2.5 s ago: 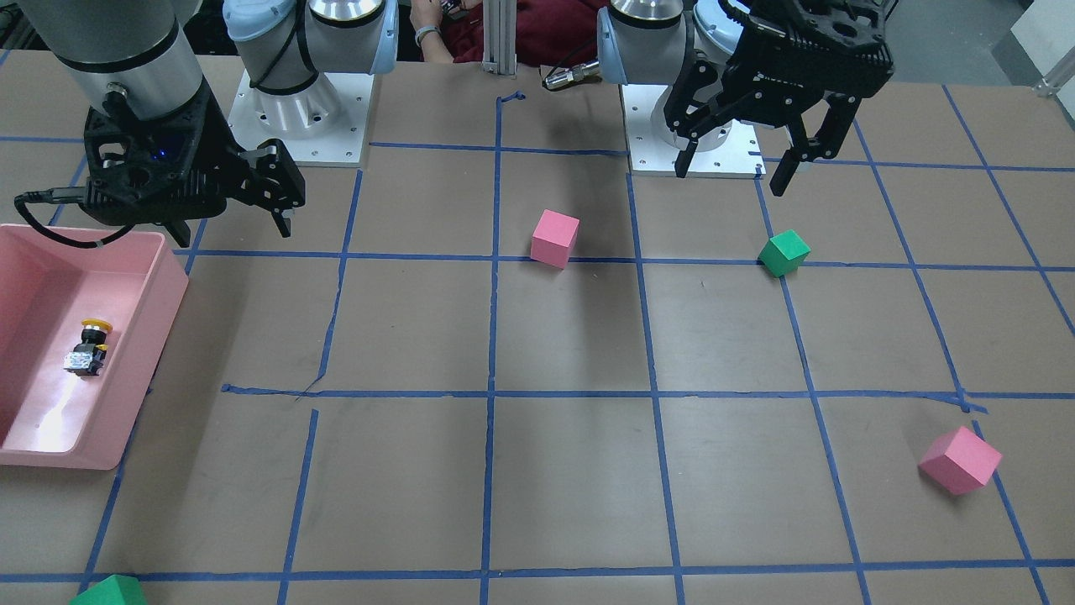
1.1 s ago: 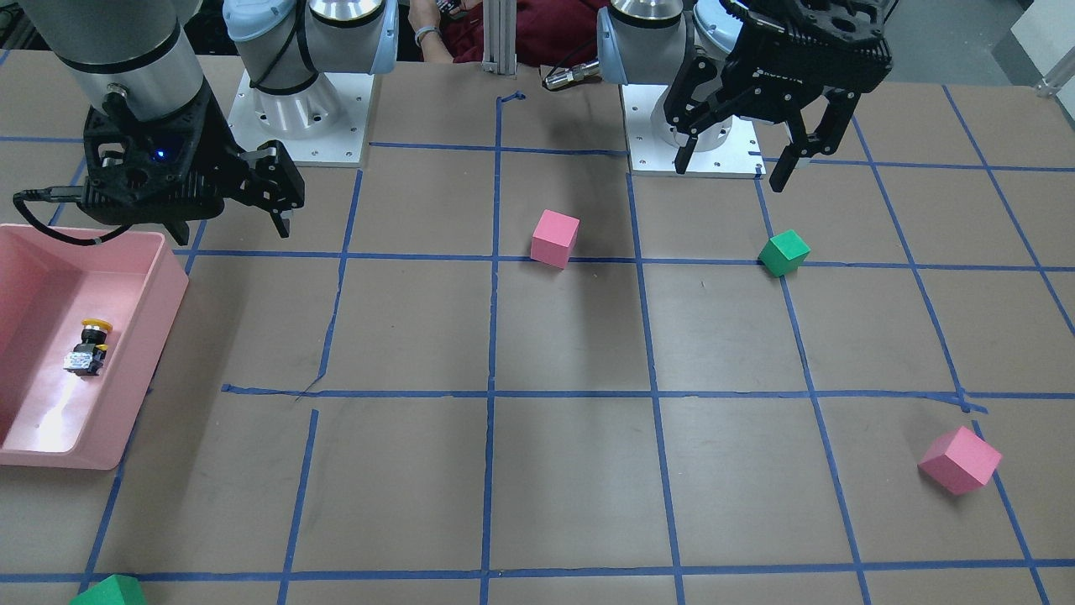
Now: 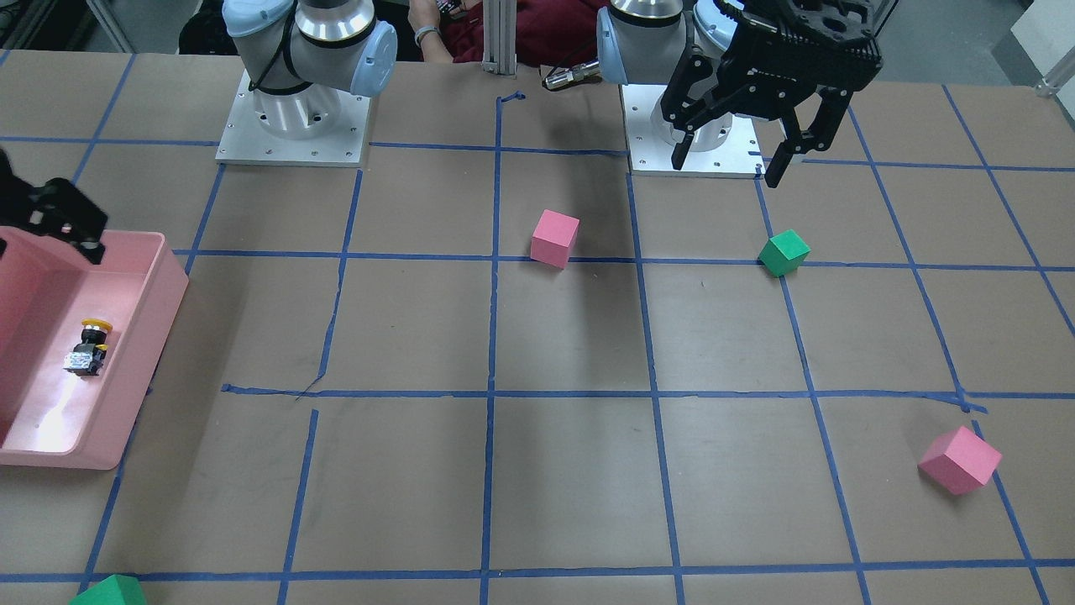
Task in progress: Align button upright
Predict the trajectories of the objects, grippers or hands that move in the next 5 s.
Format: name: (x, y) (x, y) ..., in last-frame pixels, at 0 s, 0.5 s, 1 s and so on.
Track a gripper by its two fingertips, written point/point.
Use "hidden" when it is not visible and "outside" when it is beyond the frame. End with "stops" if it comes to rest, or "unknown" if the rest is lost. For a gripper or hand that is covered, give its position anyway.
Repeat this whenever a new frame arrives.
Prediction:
yellow-capped push button: (89, 346) (89, 346) (89, 346) (89, 346) (89, 346) (89, 346) (80, 344) (58, 338) (32, 331) (18, 328) hidden
robot's right gripper: (98, 258)/(7, 254) (49, 322)/outside (62, 343)/outside (89, 343)/(24, 333) (107, 340)/(46, 330) (110, 339)/(50, 328) (105, 342)/(63, 335) (88, 340)/(62, 335) (56, 329)/(28, 325) (56, 336)/(23, 334) (209, 359)/(174, 357)

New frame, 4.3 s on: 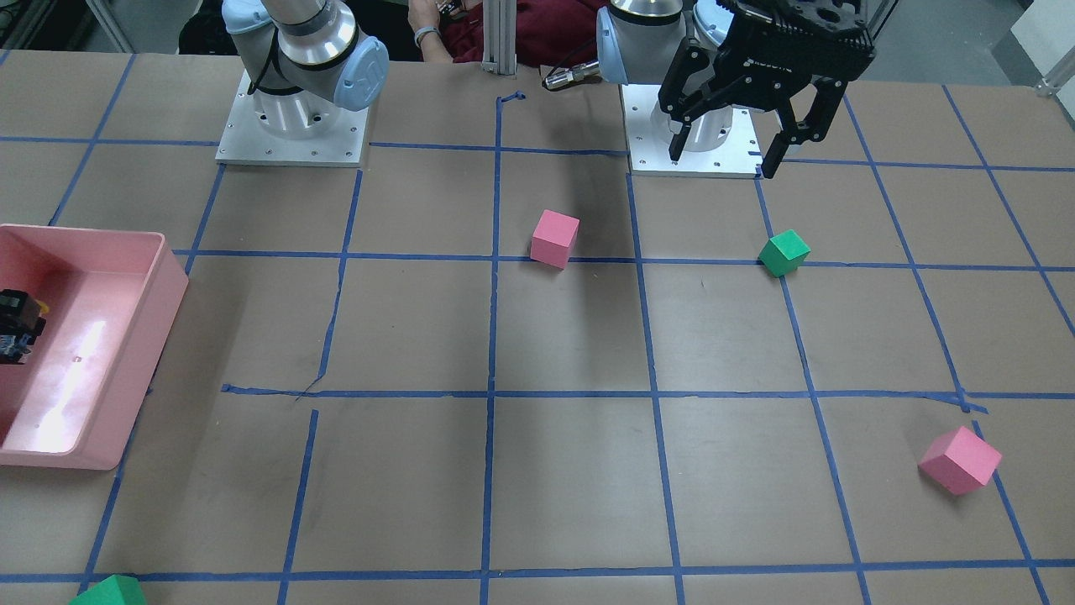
yellow-capped push button: (18, 328) hidden hidden hidden hidden hidden hidden hidden (511, 442) stops
robot's left gripper: (761, 171)/(675, 157) (758, 167)/(674, 152) (758, 165)/(673, 151) (758, 165)/(673, 151) (758, 165)/(673, 151) (757, 165)/(673, 151) (755, 157)/(671, 143) (753, 153)/(670, 138) stops
robot's right gripper: (40, 329)/(9, 325) (125, 346)/(90, 344) (285, 379)/(251, 378) (396, 415)/(366, 416) (465, 434)/(435, 434) (500, 441)/(472, 441) (513, 442)/(486, 443) (522, 431)/(493, 433) (536, 423)/(479, 427) (469, 363)/(395, 365) (348, 285)/(264, 288)

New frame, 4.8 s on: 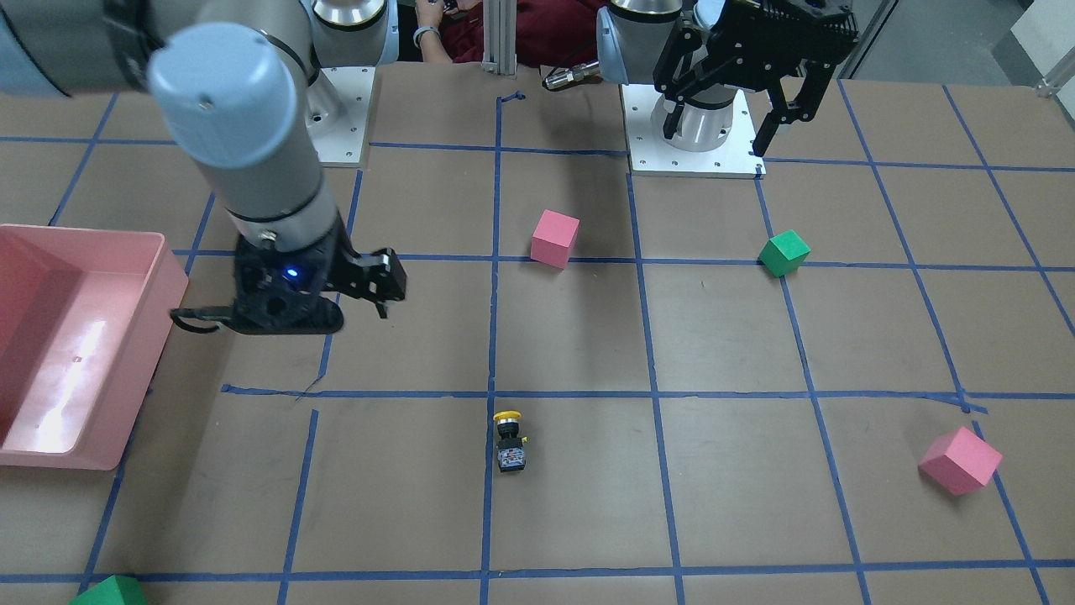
robot's left gripper: (752, 149)/(669, 134) (751, 146)/(668, 132) (751, 146)/(669, 132) (751, 145)/(668, 131) (750, 145)/(668, 131) (728, 165)/(650, 149) (662, 234)/(587, 222) (595, 301)/(526, 294) (575, 364)/(508, 357) (561, 415)/(496, 408) (547, 434)/(484, 428)
robot's right gripper: (384, 312)/(303, 313) (309, 271)/(221, 276) (301, 272)/(212, 277) (301, 272)/(212, 277) (298, 268)/(210, 274) (300, 256)/(212, 261) (305, 241)/(217, 247) (301, 236)/(211, 242) (298, 219)/(205, 225) (315, 196)/(224, 204) (315, 185)/(225, 193)

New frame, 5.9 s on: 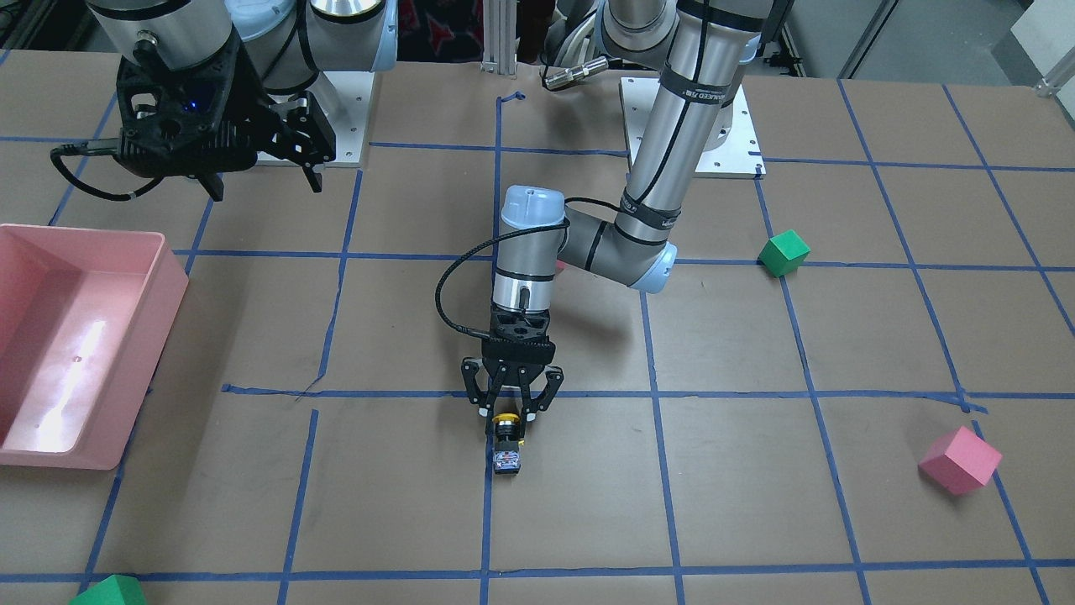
yellow-capped push button: (507, 444) hidden hidden hidden hidden hidden hidden (499, 408) stops
robot's left gripper: (520, 433)/(492, 431) (518, 430)/(489, 428) (513, 394)/(484, 391) (508, 349)/(480, 350) (500, 361)/(473, 364) (508, 374)/(481, 377) (514, 380)/(486, 384) (538, 379)/(478, 386) (590, 327)/(518, 326) (628, 214)/(550, 192) (684, 163)/(600, 148)

